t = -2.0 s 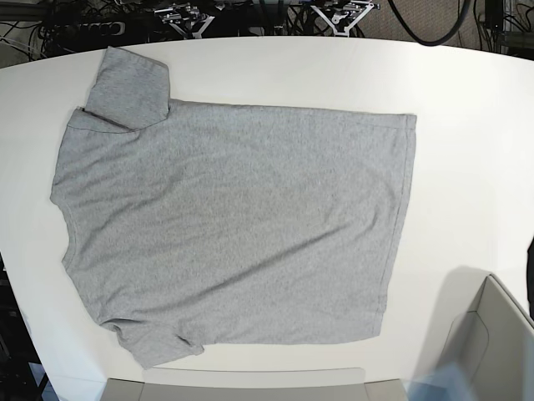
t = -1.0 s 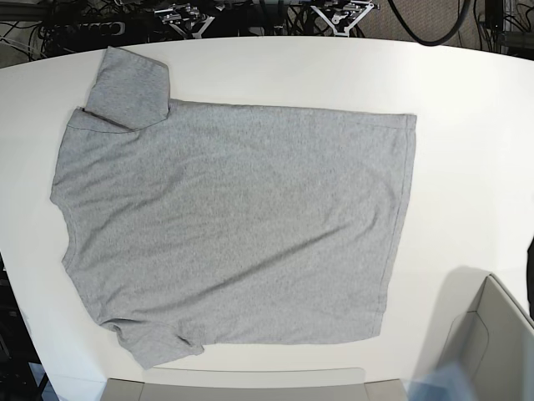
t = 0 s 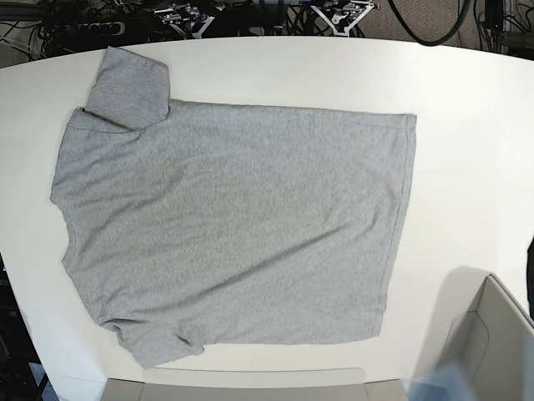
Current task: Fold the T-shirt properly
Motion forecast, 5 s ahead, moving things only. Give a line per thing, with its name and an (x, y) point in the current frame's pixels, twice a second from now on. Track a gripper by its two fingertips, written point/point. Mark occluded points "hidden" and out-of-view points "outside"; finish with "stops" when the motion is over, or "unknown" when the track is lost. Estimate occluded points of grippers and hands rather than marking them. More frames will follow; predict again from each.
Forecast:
robot's left gripper: (327, 4)/(327, 4) (327, 4)/(327, 4) (327, 3)/(327, 3) (328, 8)/(327, 8) outside outside outside (383, 23)/(376, 23) (364, 48)/(357, 47) (363, 53)/(356, 52) (362, 52)/(355, 51)
robot's right gripper: (199, 18)/(199, 18) (199, 18)/(199, 18) (202, 21)/(201, 21) (181, 19)/(181, 19) (148, 0)/(148, 0) outside outside (121, 28)/(119, 27) (101, 75)/(93, 72) (86, 88)/(77, 84) (98, 90)/(88, 87)

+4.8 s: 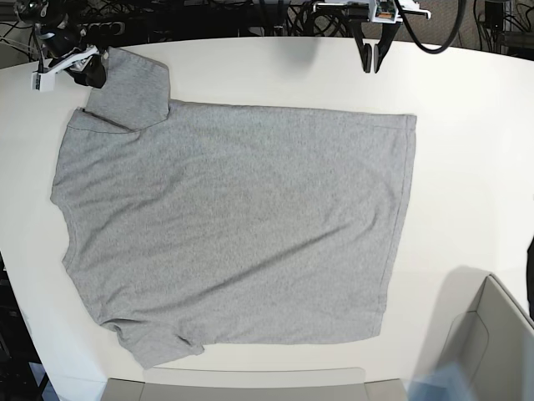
grey T-shirt: (227, 214) (227, 214) (227, 214) (227, 214) (227, 215) (227, 215) (228, 202) (226, 184) (223, 179) (225, 195) (227, 208)
robot's left gripper: (361, 51)/(354, 51) (381, 62)/(359, 62) (383, 109)/(365, 112) (417, 113)/(403, 120) (409, 119)/(395, 125) (388, 122)/(380, 124) (380, 104)/(378, 105) (401, 85)/(399, 85) (406, 94)/(404, 94) (402, 124)/(401, 125) (402, 149)/(401, 150)
robot's right gripper: (98, 86)/(88, 83) (101, 88)/(90, 86) (102, 84)/(91, 82) (104, 82)/(94, 79) (107, 80)/(97, 78) (126, 80)/(124, 80) (99, 64)/(98, 64) (79, 38)/(77, 37) (58, 76)/(57, 75) (50, 115)/(49, 115) (53, 159)/(52, 159)

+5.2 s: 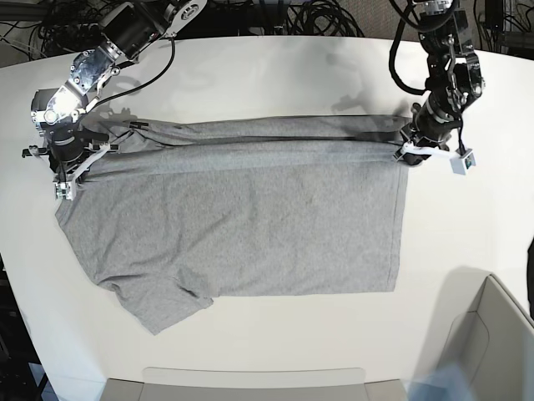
robot's left gripper: (404, 153)/(402, 154) (404, 173)/(402, 174) (404, 169)/(403, 170) (395, 166)/(382, 172) (397, 157)/(383, 162) (396, 149)/(382, 154) (396, 147)/(382, 151) (400, 142)/(384, 145) (413, 136)/(398, 140) (389, 137)/(374, 139) (403, 131)/(402, 132)
robot's right gripper: (72, 178)/(71, 178) (73, 202)/(72, 202) (116, 223)/(114, 224) (123, 227)/(102, 233) (31, 164)/(11, 160) (54, 157)/(34, 153) (68, 152)/(50, 147) (68, 154)/(50, 150) (68, 154)/(50, 150) (70, 154)/(53, 151) (58, 156)/(57, 156)

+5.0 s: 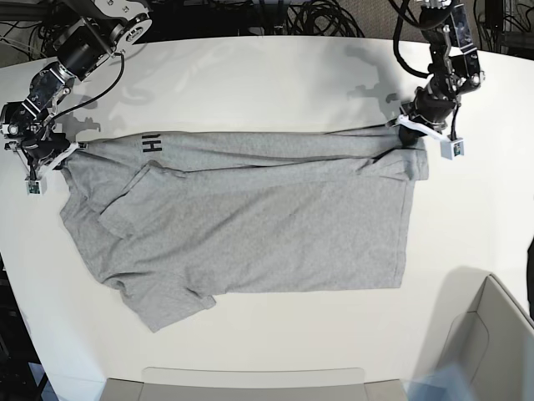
grey T-shirt: (234, 216) (238, 208) (246, 185) (248, 170) (247, 165) (247, 161) (247, 161) (247, 161) (247, 161) (247, 160) (248, 156)
robot's left gripper: (403, 131)/(402, 132) (408, 118)/(406, 118) (417, 83)/(415, 83) (424, 68)/(423, 68) (438, 62)/(422, 61) (449, 68)/(432, 67) (450, 70)/(433, 68) (457, 134)/(440, 132) (412, 160)/(403, 159) (408, 157)/(399, 157) (411, 165)/(403, 165)
robot's right gripper: (58, 156)/(57, 156) (58, 142)/(57, 142) (59, 117)/(58, 117) (61, 99)/(60, 99) (66, 87)/(56, 87) (57, 80)/(41, 79) (35, 97)/(19, 95) (66, 179)/(48, 179) (193, 212)/(177, 220) (164, 218)/(147, 220) (161, 189)/(145, 191)

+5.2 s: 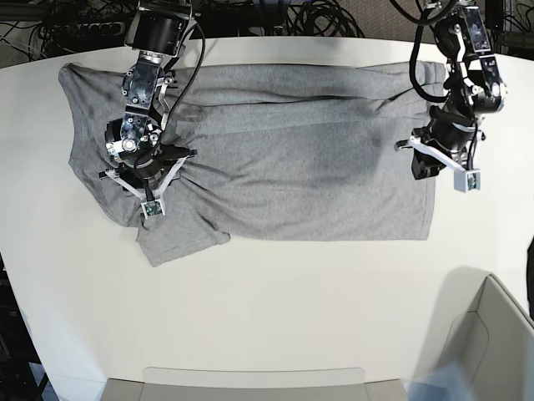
grey T-shirt: (249, 155) (249, 155) (249, 155) (249, 155) (250, 155) (250, 155) (250, 155) (250, 156) (249, 155) (246, 154) (248, 144)
robot's left gripper: (415, 168)/(407, 168) (414, 173)/(406, 173) (414, 173)/(406, 173) (415, 178)/(404, 178) (416, 191)/(402, 191) (426, 222)/(410, 222) (421, 217)/(407, 217) (415, 220)/(400, 219) (393, 220)/(391, 220) (409, 217)/(408, 216) (427, 201)/(425, 200)
robot's right gripper: (162, 179)/(145, 182) (136, 259)/(118, 262) (150, 242)/(131, 243) (159, 246)/(140, 246) (162, 245)/(143, 248) (163, 244)/(145, 246) (165, 243)/(146, 246) (164, 244)/(149, 246) (160, 249)/(159, 249) (147, 259)/(146, 259) (129, 235)/(128, 235)

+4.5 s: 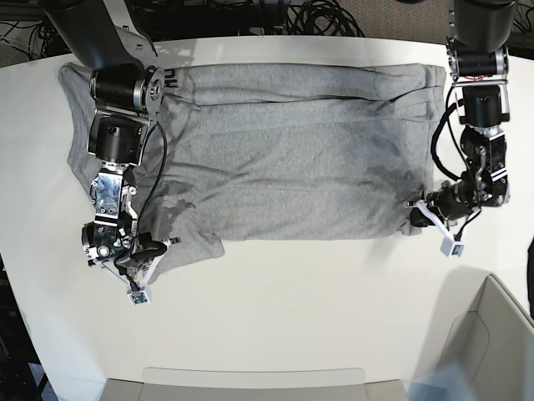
grey T-shirt: (246, 155) (248, 145) (249, 134) (250, 126) (248, 122) (247, 118) (247, 116) (247, 115) (246, 116) (245, 117) (253, 125)
robot's left gripper: (407, 217)/(405, 216) (427, 203)/(425, 203) (435, 187)/(433, 186) (433, 161)/(431, 160) (428, 135)/(426, 134) (441, 126)/(439, 126) (438, 109)/(436, 108) (444, 119)/(419, 108) (439, 106)/(415, 98) (416, 103)/(396, 94) (420, 115)/(417, 114)
robot's right gripper: (147, 261)/(145, 261) (130, 236)/(129, 237) (112, 215)/(111, 215) (88, 182)/(87, 182) (86, 158)/(84, 159) (87, 139)/(85, 139) (94, 118)/(93, 119) (106, 117)/(96, 122) stops

